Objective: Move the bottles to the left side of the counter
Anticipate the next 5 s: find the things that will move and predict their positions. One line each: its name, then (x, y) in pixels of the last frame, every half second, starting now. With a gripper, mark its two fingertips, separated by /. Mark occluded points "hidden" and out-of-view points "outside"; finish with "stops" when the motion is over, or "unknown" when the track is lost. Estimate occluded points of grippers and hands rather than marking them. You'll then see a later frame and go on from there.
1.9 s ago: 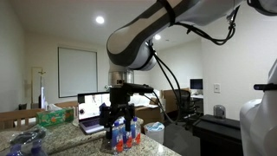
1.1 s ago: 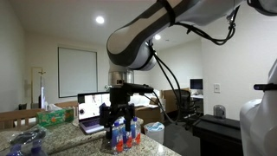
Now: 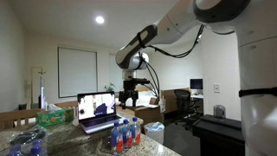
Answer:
gripper: (134, 107)/(124, 109) (130, 110)/(121, 113) (124, 115)/(113, 118) (123, 117)/(111, 120) (122, 117)/(110, 120) (123, 118)/(110, 121) (123, 119)/(110, 122) (121, 121)/(107, 124) (122, 121)/(109, 123) (124, 122)/(110, 125) (121, 124)/(111, 126)

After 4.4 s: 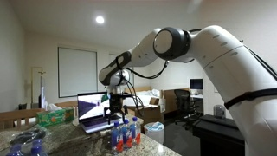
Fiji water bottle: (117, 139) (117, 139) (117, 138) (117, 138) (116, 139) (110, 139) (103, 140) (91, 144) (80, 148) (76, 150) (73, 152)
gripper: (123, 122)/(110, 125) (122, 123)/(111, 126) (119, 124)/(113, 126) (118, 125)/(113, 126) (118, 124)/(114, 126) (114, 123)/(109, 124) (106, 124)/(101, 126) (94, 128)/(88, 129) (85, 132)/(78, 133) (80, 132)/(73, 134) (77, 135)/(70, 136)

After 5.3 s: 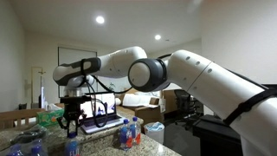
gripper: (76, 135)/(69, 137) (77, 135)/(68, 137) (81, 133)/(63, 137) (85, 123)/(66, 127) (104, 100)/(89, 101) (130, 101)/(120, 103) (140, 110)/(134, 113) (141, 113)/(135, 117) (140, 112)/(134, 115) (139, 113)/(131, 115) (137, 114)/(127, 115)

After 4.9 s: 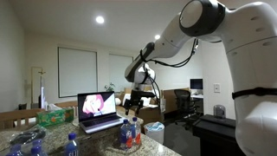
Fiji water bottle: (135, 132) (135, 132) (135, 132) (135, 132) (135, 131) (137, 129) (139, 112) (124, 99) (100, 117) (94, 133) (93, 137)
gripper: (137, 114)/(127, 115) (138, 113)/(127, 114) (139, 117)/(128, 118) (138, 119)/(130, 120) (136, 120)/(132, 120) (138, 118)/(134, 119) (139, 100)/(136, 101) (125, 85)/(121, 86) (102, 101)/(97, 102) (96, 120)/(90, 121) (96, 120)/(90, 121)

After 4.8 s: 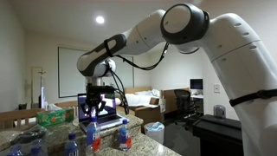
Fiji water bottle: (93, 136) (91, 139) (88, 142) (86, 144) (86, 145) stops
gripper: (96, 120)/(90, 121) (96, 122)/(90, 124) (91, 126)/(85, 127) (90, 128)/(84, 129) (93, 128)/(87, 129) (91, 130)/(85, 132) (90, 131)/(84, 132) stops

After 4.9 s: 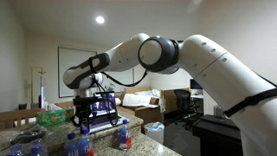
gripper: (88, 131)/(82, 133) (88, 131)/(82, 133) (89, 131)/(83, 133) (89, 131)/(82, 133) (88, 131)/(82, 132) (88, 131)/(81, 133) (92, 133)/(77, 137) (93, 133)/(76, 137) (95, 120)/(79, 122) (116, 111)/(102, 113) (137, 111)/(127, 113)

